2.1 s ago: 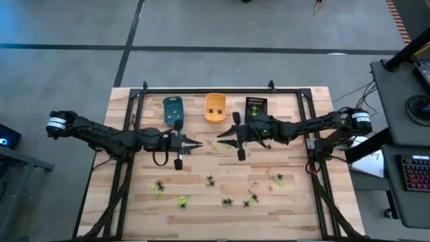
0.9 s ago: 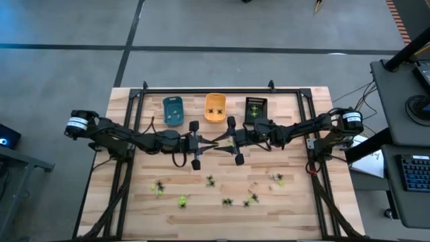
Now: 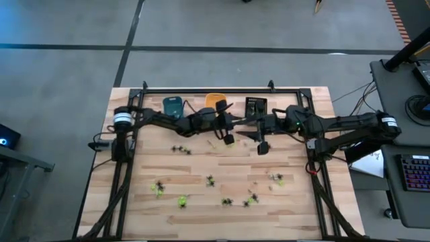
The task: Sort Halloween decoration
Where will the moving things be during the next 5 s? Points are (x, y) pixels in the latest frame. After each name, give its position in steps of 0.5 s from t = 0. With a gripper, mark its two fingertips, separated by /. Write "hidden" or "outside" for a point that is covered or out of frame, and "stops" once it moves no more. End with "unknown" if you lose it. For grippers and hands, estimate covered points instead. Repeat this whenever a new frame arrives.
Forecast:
robot's left gripper: (244, 118)/(244, 118) (253, 113)/(253, 113) (253, 112)/(254, 116) (248, 110)/(249, 115) (219, 110)/(220, 115) (199, 110)/(200, 115) stops
robot's right gripper: (236, 132)/(236, 125) (234, 134)/(234, 128) (234, 136)/(234, 129) (234, 137)/(234, 131) (239, 142)/(240, 139) (257, 150)/(260, 147) (265, 151)/(268, 147) (266, 150)/(268, 147) (267, 150)/(269, 146) stops

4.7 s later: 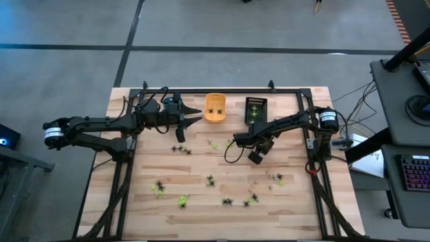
small black toy spider: hidden hidden hidden (220, 120) (212, 106) hidden hidden hidden (212, 118) stops
robot's left gripper: (201, 112)/(202, 117) (201, 112)/(202, 117) (201, 112)/(202, 117) (201, 112)/(202, 117) (197, 126)/(197, 130) (184, 146)/(184, 149) (176, 156)/(177, 160) (172, 169)/(173, 173) (172, 188)/(172, 192) (183, 189)/(183, 194) (189, 189)/(189, 194)
robot's right gripper: (268, 149)/(268, 149) (264, 145)/(264, 145) (244, 140)/(244, 140) (222, 121)/(222, 121) (214, 105)/(214, 105) (211, 105)/(211, 105) (212, 106)/(213, 105) (212, 108)/(214, 104) (217, 109)/(219, 105) (219, 123)/(221, 118) (225, 140)/(225, 134)

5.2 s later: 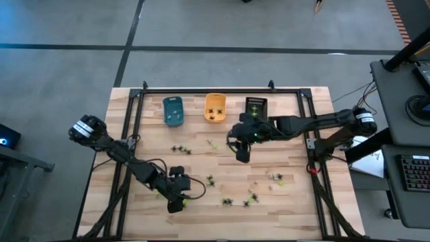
robot's left gripper: (189, 191)/(189, 197) (187, 191)/(187, 199) (188, 189)/(188, 197) (186, 190)/(187, 193) (186, 192)/(186, 192) (187, 176)/(187, 176) (178, 124)/(178, 124) (173, 112)/(173, 113) (172, 112)/(174, 115) (182, 125)/(183, 128) (184, 146)/(184, 149)
robot's right gripper: (228, 144)/(228, 139) (235, 145)/(236, 140) (235, 145)/(236, 140) (235, 145)/(236, 140) (235, 145)/(236, 140) (236, 145)/(238, 140) (236, 145)/(238, 140) (236, 144)/(237, 139) (233, 144)/(235, 139) (224, 145)/(225, 140) (207, 144)/(208, 139)

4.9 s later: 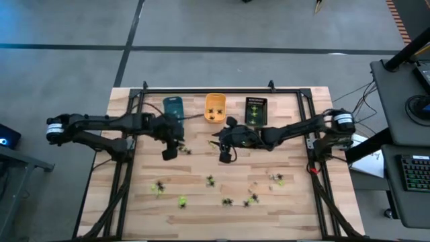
robot's left gripper: (183, 142)/(183, 146) (187, 151)/(187, 154) stops
robot's right gripper: (210, 142)/(211, 137) (205, 143)/(206, 138) (198, 147)/(198, 142) (195, 146)/(195, 141) (192, 149)/(193, 144) (193, 154)/(194, 146) (193, 156)/(193, 148) (191, 156)/(192, 149) (190, 158)/(191, 151) (191, 155)/(191, 152) (191, 154)/(191, 153)

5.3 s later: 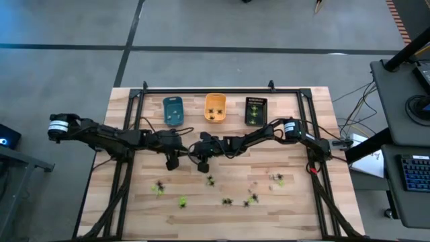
black toy spider: (190, 153) (191, 152) hidden hidden (235, 101) (234, 119) (233, 124) (233, 124) hidden hidden hidden
robot's right gripper: (191, 154)/(191, 153) (192, 152)/(192, 152) (201, 143)/(201, 143) (242, 115)/(242, 115) (238, 103)/(238, 103) (227, 102)/(227, 102) (238, 122)/(238, 122) (234, 125)/(233, 121) (233, 128)/(232, 120) (233, 128)/(233, 122) (232, 127)/(232, 126)

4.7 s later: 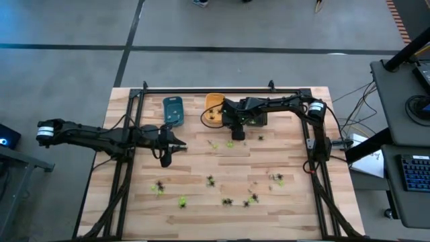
robot's left gripper: (186, 145)/(186, 149) (186, 145)/(186, 149) (186, 145)/(186, 148) (186, 145)/(186, 148) (186, 145)/(186, 148) (185, 147)/(185, 150) (173, 153)/(175, 155) (170, 152)/(172, 154) (172, 148)/(176, 151) stops
robot's right gripper: (233, 127)/(233, 124) (232, 127)/(232, 127) (229, 123)/(229, 123) (216, 97)/(216, 97) (215, 99)/(217, 95) (214, 115)/(215, 110) (220, 134)/(220, 129) stops

